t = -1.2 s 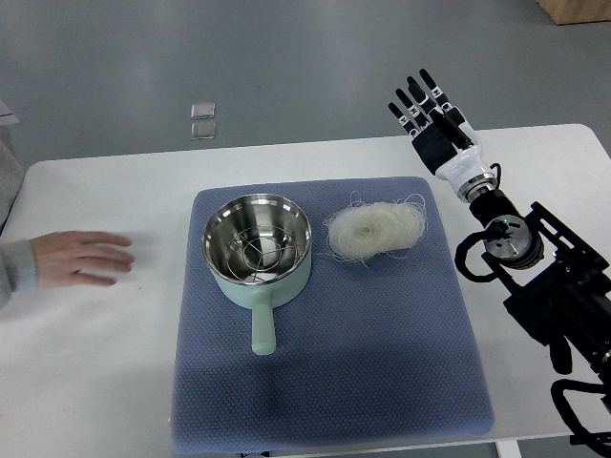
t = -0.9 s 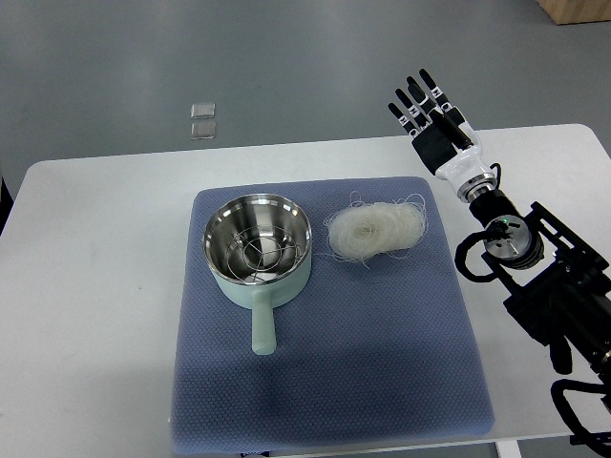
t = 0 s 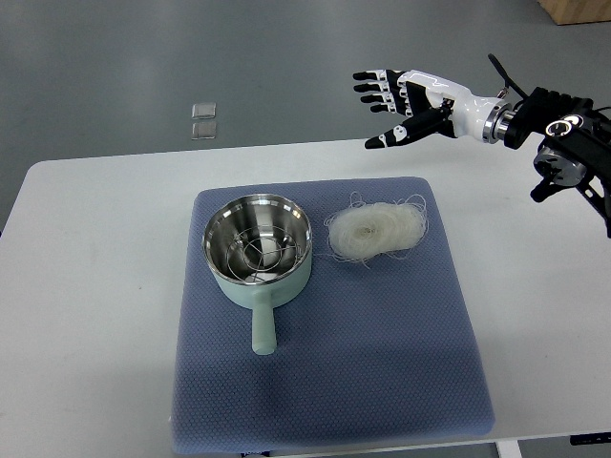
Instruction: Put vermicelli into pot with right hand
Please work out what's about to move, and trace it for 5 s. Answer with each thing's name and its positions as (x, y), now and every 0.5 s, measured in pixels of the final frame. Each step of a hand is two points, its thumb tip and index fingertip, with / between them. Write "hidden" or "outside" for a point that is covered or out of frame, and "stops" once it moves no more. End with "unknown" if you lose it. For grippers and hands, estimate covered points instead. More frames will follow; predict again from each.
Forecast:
white vermicelli bundle: (376, 229) (376, 229) (376, 229) (376, 232) (375, 220) (367, 152) (310, 144) (239, 207) (251, 234) (253, 243) (254, 246)
right robot hand, black and white: (368, 144)/(355, 76) (399, 195)/(347, 144) (391, 218)/(335, 176) (389, 237)/(345, 197) (386, 239)/(351, 198) (376, 170)/(342, 123) (317, 158)/(285, 109) (245, 217)/(213, 173) (260, 245)/(225, 208) (304, 226)/(266, 190) (394, 159)/(365, 119)

